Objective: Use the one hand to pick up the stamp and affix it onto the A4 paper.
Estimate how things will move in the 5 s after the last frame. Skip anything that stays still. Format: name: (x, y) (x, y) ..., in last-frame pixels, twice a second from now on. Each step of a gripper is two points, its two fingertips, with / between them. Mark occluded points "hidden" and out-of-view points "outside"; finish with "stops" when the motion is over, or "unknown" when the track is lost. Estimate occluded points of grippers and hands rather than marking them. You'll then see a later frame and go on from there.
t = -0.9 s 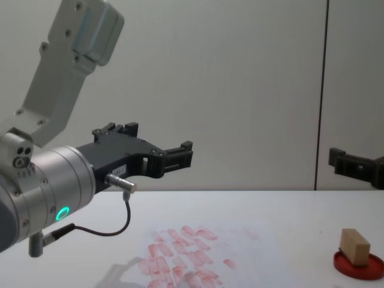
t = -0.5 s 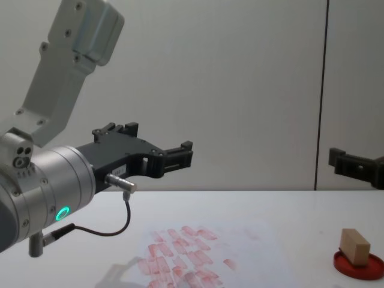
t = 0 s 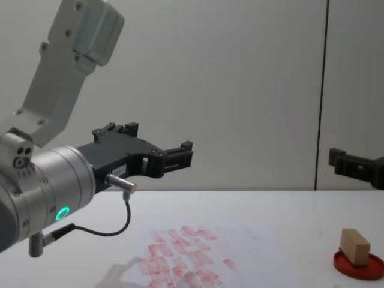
wooden stamp: (355, 247) (355, 247) (355, 247) (355, 247) (355, 247) (358, 247) (361, 244) (353, 215) (321, 182) (282, 203) (267, 224)
right gripper: (332, 157)/(383, 148) (340, 172)/(383, 164) (345, 190)/(383, 183) (341, 214)/(383, 208) (341, 231)/(382, 225) (353, 240)/(372, 236) (358, 240)/(369, 237) (351, 211)/(361, 209) (320, 178)/(330, 175) (279, 198)/(288, 195) (260, 216)/(273, 215)

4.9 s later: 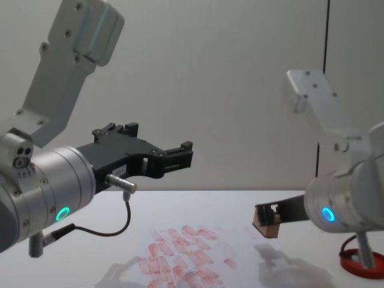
wooden stamp: (266, 221) (269, 236) (263, 237) (262, 237) (262, 228) (278, 213) (298, 197) (319, 190) (351, 217) (373, 242) (375, 249)
right gripper: (260, 214)/(273, 212) (260, 227)/(274, 226) (254, 229)/(268, 228) (252, 228)/(267, 227) (253, 217)/(267, 216) (270, 202)/(283, 200) (290, 186)/(303, 184) (313, 179)/(326, 177) (346, 208)/(358, 205) (365, 225)/(380, 223) (353, 220)/(383, 217)

